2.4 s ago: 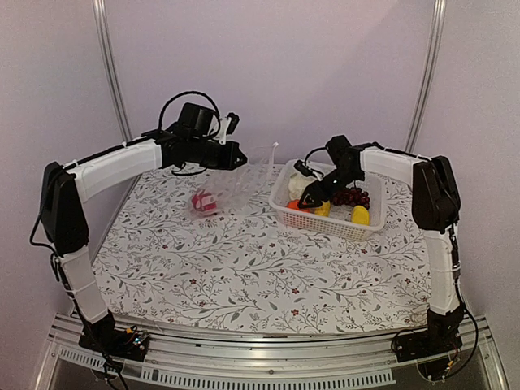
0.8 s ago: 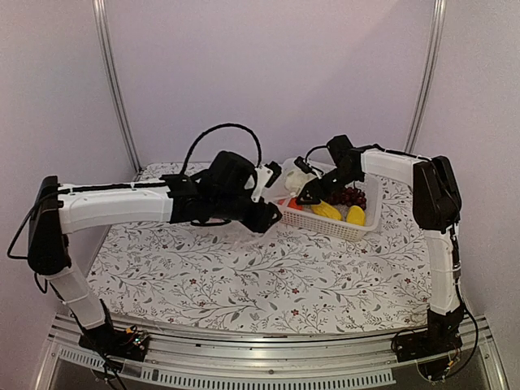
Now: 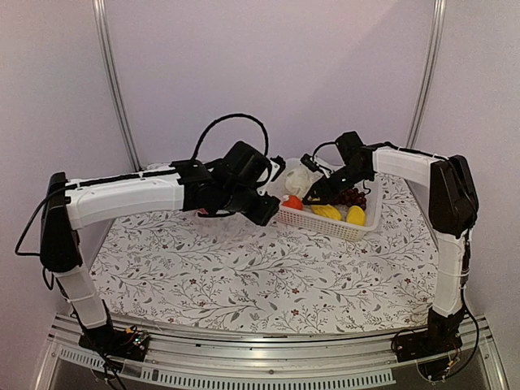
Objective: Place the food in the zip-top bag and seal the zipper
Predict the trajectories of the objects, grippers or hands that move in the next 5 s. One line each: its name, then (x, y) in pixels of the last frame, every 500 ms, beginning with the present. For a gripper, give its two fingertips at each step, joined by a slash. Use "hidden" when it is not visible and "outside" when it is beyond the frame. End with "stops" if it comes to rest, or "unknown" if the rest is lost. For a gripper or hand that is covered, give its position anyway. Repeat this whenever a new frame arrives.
clear zip-top bag: (239, 214) (239, 214) (236, 211) (232, 199) (233, 187) (236, 195) (240, 189) (253, 180) (265, 173) (270, 176) (270, 182)
red toy fruit: (205, 204) (205, 204) (204, 203) (205, 200) (210, 199) (212, 204) (216, 204) (235, 209) (254, 215) (253, 216) (255, 222)
yellow toy corn: (326, 212) (326, 212) (326, 212) (326, 211) (326, 210) (327, 209) (325, 172) (315, 137) (299, 113) (287, 110) (282, 157)
robot's left gripper: (258, 198)/(275, 210) (249, 204)/(265, 217) (243, 213)/(244, 214) (235, 195)/(235, 195) (241, 172)/(241, 172) (244, 188)/(244, 188) (245, 184)/(245, 184) (254, 162)/(254, 162) (270, 143)/(270, 143) (277, 147)/(277, 147) (273, 147)/(273, 147)
robot's right gripper: (304, 203)/(312, 196) (307, 202)/(314, 194) (307, 202)/(315, 194) (320, 196)/(330, 188) (321, 207)/(332, 200) (319, 214)/(328, 208) (318, 171)/(324, 165) (312, 129)/(314, 123) (294, 108)/(293, 101) (278, 105)/(277, 99) (271, 125)/(274, 115)

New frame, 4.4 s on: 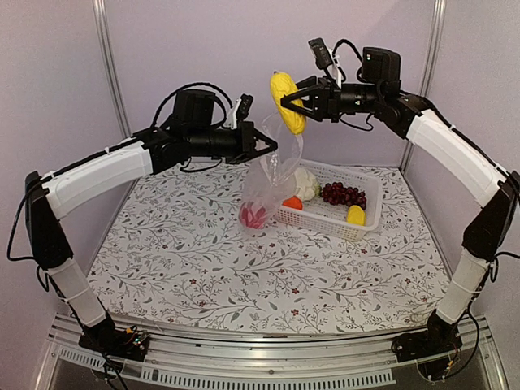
clear zip-top bag: (270, 175) (271, 180) (263, 187) (227, 183) (228, 199) (232, 203) stops
red toy fruit: (253, 215) (253, 219) (266, 238) (211, 215) (197, 218) (202, 220) stops
yellow toy corn: (288, 102) (285, 142) (271, 217) (221, 204) (211, 215) (216, 218) stops
yellow toy mango: (356, 216) (356, 216) (356, 216) (356, 216) (356, 216) (356, 216) (354, 218) (350, 221) (346, 224) stops
robot's left gripper: (276, 146)/(276, 146) (275, 147)/(275, 147) (253, 151)/(253, 151) (219, 152)/(219, 152) (239, 201)/(239, 201) (246, 191)/(246, 191) stops
robot's right gripper: (282, 102)/(280, 96) (271, 121)/(274, 112) (284, 122)/(287, 110) (322, 155)/(339, 140) (332, 194)/(345, 182) (340, 206)/(354, 196) (347, 209)/(363, 201) (337, 222)/(352, 213) (325, 218)/(339, 209) (339, 217)/(353, 207) (333, 226)/(344, 216)

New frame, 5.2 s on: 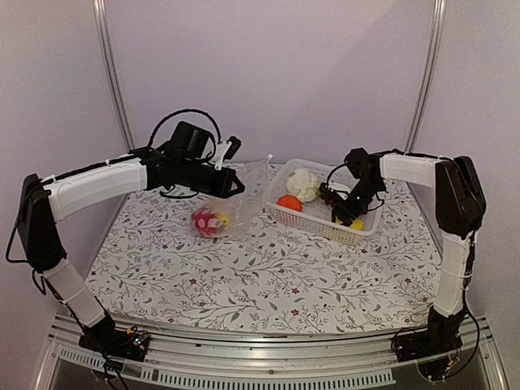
clear zip-top bag: (233, 202) (233, 202) (249, 198) (272, 198) (289, 202) (292, 209) (287, 212) (286, 210) (275, 205) (257, 203) (253, 202)
red toy fruit: (206, 222) (206, 222) (223, 231) (252, 245) (275, 255) (279, 257) (273, 257) (271, 255) (265, 255) (254, 255) (250, 254)
yellow toy corn: (218, 219) (218, 219) (237, 222) (265, 231) (286, 239) (291, 242) (287, 243) (285, 241) (282, 242) (270, 242) (266, 242)
yellow toy mango: (348, 224) (348, 223) (342, 175) (334, 135) (317, 120) (295, 135) (294, 147) (291, 198) (276, 228) (260, 232) (257, 232)
robot's left gripper: (243, 190)/(244, 190) (243, 190)/(243, 190) (250, 178)/(251, 178) (274, 168)/(274, 168) (295, 159)/(295, 159) (296, 165)/(296, 165) (290, 169)/(290, 169) (286, 167)/(286, 167) (274, 170)/(274, 170) (244, 171)/(246, 171) (237, 167)/(240, 167)
robot's right gripper: (333, 228)/(344, 218) (335, 226)/(344, 220) (330, 169)/(337, 162) (325, 127)/(325, 119) (314, 110)/(308, 104) (289, 129)/(284, 124) (287, 142)/(283, 137) (290, 145)/(287, 137) (299, 139)/(300, 131) (303, 148)/(307, 135) (286, 159)/(289, 141)

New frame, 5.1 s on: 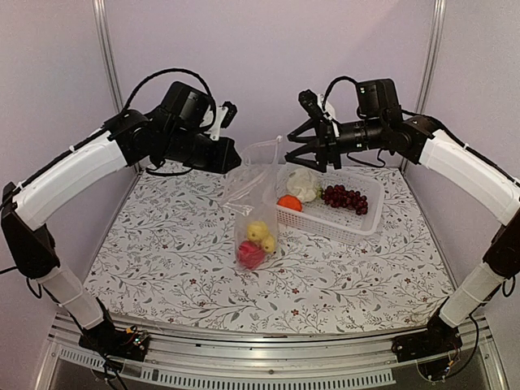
clear zip-top bag: (253, 202) (247, 201) (248, 201) (247, 201) (246, 201) (246, 201) (223, 175) (219, 186) (218, 191) stops
red toy fruit: (250, 254) (250, 254) (249, 254) (249, 254) (249, 254) (249, 254) (209, 219) (193, 214) stops
yellow toy corn: (266, 242) (265, 240) (265, 240) (265, 240) (265, 240) (265, 240) (225, 207) (212, 209) (211, 214) stops
yellow toy mango: (258, 232) (254, 230) (252, 230) (251, 229) (251, 229) (251, 229) (215, 197) (207, 202) (207, 205) stops
robot's left gripper: (235, 162)/(239, 162) (233, 165)/(239, 165) (238, 177)/(244, 178) (210, 149)/(223, 148) (212, 171)/(226, 169) (227, 171)/(228, 171) (209, 134)/(209, 134) (214, 178)/(214, 178) (209, 167)/(209, 167) stops
robot's right gripper: (285, 159)/(288, 140) (279, 175)/(280, 155) (279, 175)/(280, 156) (279, 176)/(280, 156) (280, 184)/(282, 165) (296, 190)/(300, 172) (330, 168)/(337, 158) (333, 176)/(343, 168) (320, 175)/(329, 168) (314, 177)/(324, 171) (308, 182)/(320, 178)

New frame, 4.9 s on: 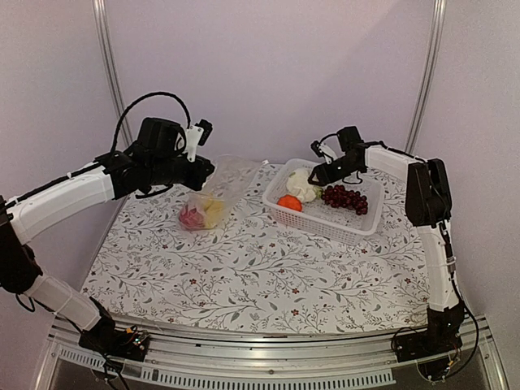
clear zip-top bag: (220, 191) (221, 192) (222, 193) (224, 194) (232, 197) (249, 209) (248, 217) (236, 218) (228, 220) (223, 223) (222, 223)
red toy fruit: (192, 217) (192, 217) (192, 217) (192, 217) (204, 225) (229, 251) (230, 264) (219, 261) (214, 258) stops
yellow toy corn: (213, 215) (213, 215) (213, 215) (213, 216) (226, 220) (250, 239) (253, 250) (244, 251) (239, 251) stops
yellow toy mango: (209, 206) (209, 206) (209, 206) (210, 208) (218, 211) (237, 232) (237, 242) (227, 241) (222, 240) stops
white toy cauliflower: (303, 185) (297, 189) (298, 189) (306, 169) (292, 150) (280, 141) (270, 154) (251, 180) (236, 201) (233, 208) (233, 210)
robot's left gripper: (212, 169)/(212, 169) (213, 170)/(213, 170) (213, 170)/(213, 170) (217, 173)/(218, 173) (229, 165)/(230, 165) (252, 165)/(253, 166) (246, 167)/(247, 167) (225, 175)/(225, 175) (222, 181)/(223, 181) (213, 179)/(214, 179) (214, 179)/(215, 179)
robot's right gripper: (309, 182)/(321, 177) (301, 190)/(311, 187) (302, 191)/(304, 190) (315, 166)/(316, 165) (316, 138)/(316, 137) (293, 134)/(294, 131) (287, 138)/(287, 134) (260, 182)/(261, 178) (244, 178)/(249, 155) (252, 208)/(251, 189) (242, 237)/(239, 216)

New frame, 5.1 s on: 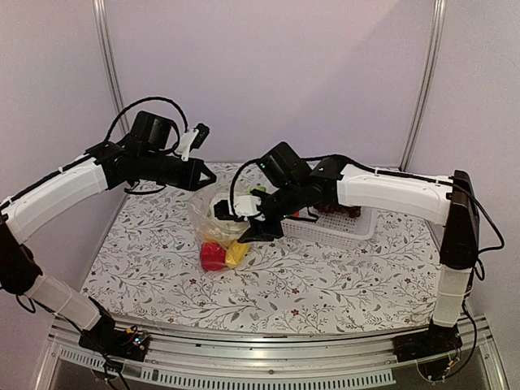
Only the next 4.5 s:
clear zip-top bag: (222, 223) (226, 227) (227, 223) (228, 223) (229, 223) (229, 222) (230, 219) (232, 213) (228, 207) (222, 203)
red toy fruit: (213, 256) (210, 259) (209, 258) (209, 258) (210, 258) (210, 258) (210, 258) (211, 253) (207, 237) (200, 224)
yellow toy corn: (237, 252) (237, 262) (238, 265) (239, 266) (239, 266) (239, 266) (239, 266) (239, 263) (231, 249) (219, 235)
yellow toy mango: (219, 240) (223, 244) (223, 245) (223, 246) (223, 246) (223, 246) (223, 246) (225, 241) (222, 225) (214, 211)
white toy cauliflower: (233, 210) (233, 214) (238, 233) (242, 238) (243, 238) (244, 237) (243, 237) (244, 235) (239, 228) (232, 220)
robot's left gripper: (214, 179)/(215, 179) (211, 178)/(213, 178) (209, 163)/(209, 163) (211, 167)/(211, 167) (207, 159)/(214, 161) (219, 166)/(226, 168) (211, 161)/(221, 165) (220, 161)/(220, 161) (213, 160)/(213, 160) (211, 166)/(211, 166)
robot's right gripper: (240, 242)/(237, 223) (234, 216)/(234, 215) (236, 201)/(236, 200) (237, 199)/(237, 196) (244, 202)/(243, 184) (242, 213)/(241, 197) (249, 217)/(248, 201) (296, 182)/(298, 168) (312, 188)/(317, 178) (305, 200)/(309, 189)

